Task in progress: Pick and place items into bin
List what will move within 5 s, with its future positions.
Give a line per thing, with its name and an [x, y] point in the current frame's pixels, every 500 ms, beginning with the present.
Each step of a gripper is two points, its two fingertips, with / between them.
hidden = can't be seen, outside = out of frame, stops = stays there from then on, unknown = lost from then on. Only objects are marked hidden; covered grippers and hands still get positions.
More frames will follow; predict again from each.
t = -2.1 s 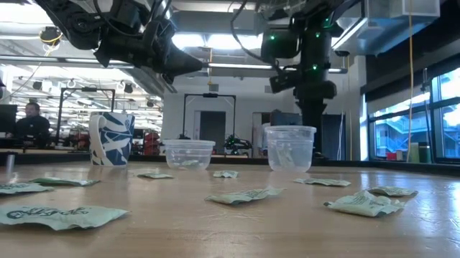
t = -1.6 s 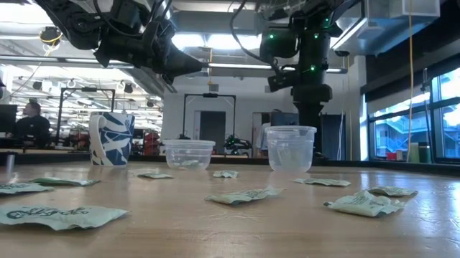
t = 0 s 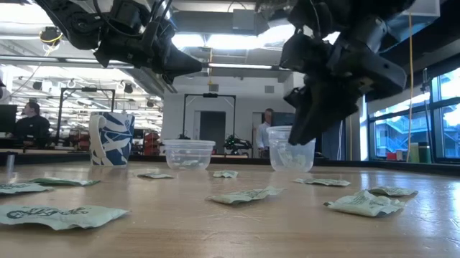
pale green packet: [322, 182] [323, 182] [314, 179] [306, 108] [295, 96] [292, 132] [290, 151] [289, 158] stops
robot's right gripper: [299, 143]/[291, 143] [309, 182]/[300, 180] [305, 186]/[305, 186] [295, 107]/[295, 107] [290, 92]/[290, 92] [285, 132]/[285, 132] [288, 138]/[288, 136] [298, 96]/[297, 96] [339, 87]/[332, 91] [351, 108]/[337, 111] [396, 188]/[375, 185]

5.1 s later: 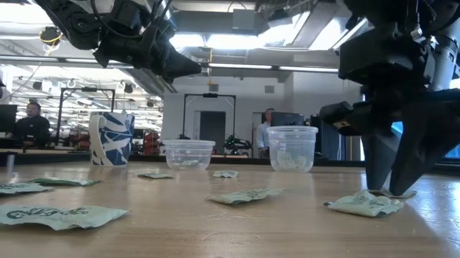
pale green packet: [392, 193] [384, 188] [348, 100] [291, 77] [288, 122] [291, 138] [292, 154] [293, 159] stops
robot's left gripper: [201, 70]/[200, 68] [201, 70]/[200, 68] [201, 70]/[200, 68] [200, 71]/[200, 69] [199, 76]/[198, 74] [198, 78]/[197, 76] [198, 78]/[197, 76] [198, 78]/[197, 76] [199, 75]/[198, 73] [201, 70]/[200, 68] [205, 57]/[203, 55]
robot's right gripper: [395, 195]/[374, 191] [384, 199]/[381, 198] [341, 99]/[341, 100] [292, 77]/[292, 77] [288, 127]/[288, 127] [288, 135]/[288, 135] [288, 135]/[289, 134] [271, 98]/[270, 98] [279, 80]/[272, 83] [318, 51]/[303, 59] [329, 82]/[316, 90]

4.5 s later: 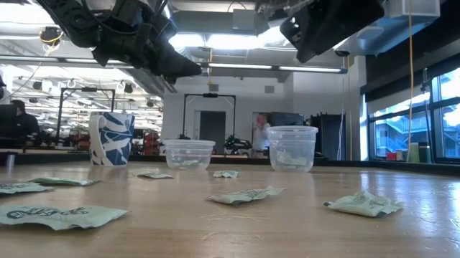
pale green packet: [364, 204] [364, 204] [364, 204] [364, 205] [363, 205] [363, 205] [363, 205] [363, 205] [362, 204] [363, 199] [359, 189]
robot's left gripper: [201, 70]/[200, 68] [205, 57]/[203, 55] [200, 51]/[196, 48] [200, 45]/[196, 43] [200, 46]/[196, 43] [200, 46]/[196, 43] [200, 46]/[196, 43] [199, 47]/[195, 44] [193, 59]/[189, 57] stops
robot's right gripper: [318, 51]/[303, 59] [329, 82]/[316, 90] [385, 165]/[360, 163] [402, 200]/[380, 195] [395, 194]/[376, 190] [400, 195]/[373, 189] [414, 195]/[365, 187] [397, 191]/[353, 182] [389, 200]/[370, 195] [389, 210]/[376, 206] [369, 177]/[369, 176]

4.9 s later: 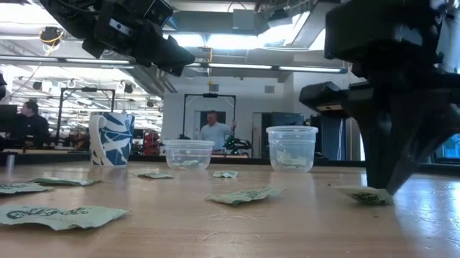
pale green packet: [365, 195] [337, 166] [308, 138] [291, 126] [291, 141] [290, 156] stops
robot's left gripper: [193, 59]/[189, 57] [195, 56]/[191, 53] [195, 54]/[190, 51] [177, 32]/[169, 29] [181, 66]/[171, 64] [99, 84]/[86, 77] outside outside outside outside outside
robot's right gripper: [377, 197]/[376, 197] [316, 79]/[316, 79] [295, 102]/[295, 102] [297, 133]/[297, 133] [297, 136]/[297, 134] [287, 115]/[289, 113] [283, 99]/[285, 98] stops

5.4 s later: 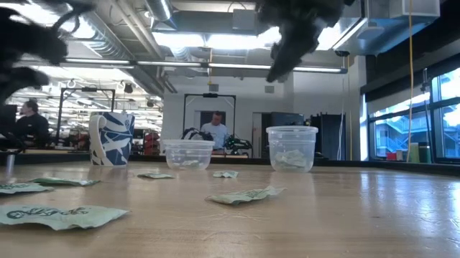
pale green packet: hidden hidden hidden [225, 45] [228, 40] [230, 37] [231, 37] [232, 37] [278, 53] [291, 97] [288, 128]
robot's left gripper: outside [149, 72]/[149, 72] [220, 36]/[220, 36] [225, 38]/[225, 38] [228, 29]/[228, 29] [231, 25]/[231, 25] [229, 25]/[231, 27] [202, 31]/[209, 40] [194, 9]/[200, 15] [230, 13]/[231, 12] [206, 39]/[200, 31]
robot's right gripper: [273, 75]/[269, 81] [249, 42]/[241, 48] [226, 37]/[228, 38] [233, 41]/[238, 41] [232, 40]/[238, 42] [234, 41]/[237, 41] [236, 43]/[236, 43] [241, 43]/[241, 43] [292, 58]/[292, 58] [304, 97]/[304, 97] [299, 127]/[299, 127]

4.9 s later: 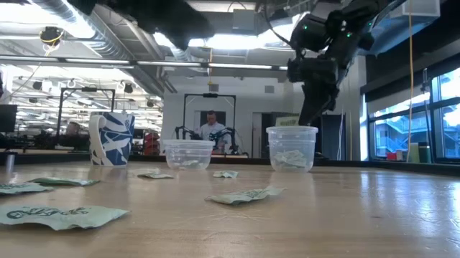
pale green packet: [287, 124] [289, 144] [290, 156] stops
pale green packet: [226, 174] [226, 174] [226, 174] [226, 174] [226, 174] [226, 174] [226, 174] [226, 174] [230, 173] [238, 103] [264, 120]
robot's left gripper: [212, 32]/[207, 26] [192, 62]/[186, 54] [178, 73]/[171, 66] [166, 87]/[159, 80] [172, 71]/[164, 63] [171, 72]/[163, 64] [171, 72]/[163, 65] [175, 75]/[168, 69] [175, 76]/[168, 69] [171, 80]/[163, 73] [170, 80]/[163, 74]
robot's right gripper: [300, 124]/[300, 124] [297, 127]/[298, 128] [295, 116]/[298, 117] [280, 80]/[278, 82] [238, 106]/[236, 105] [228, 149]/[225, 146] [226, 175]/[224, 171] [227, 177]/[227, 176] [227, 171]/[227, 171] [235, 97]/[235, 97] [281, 109]/[281, 109]

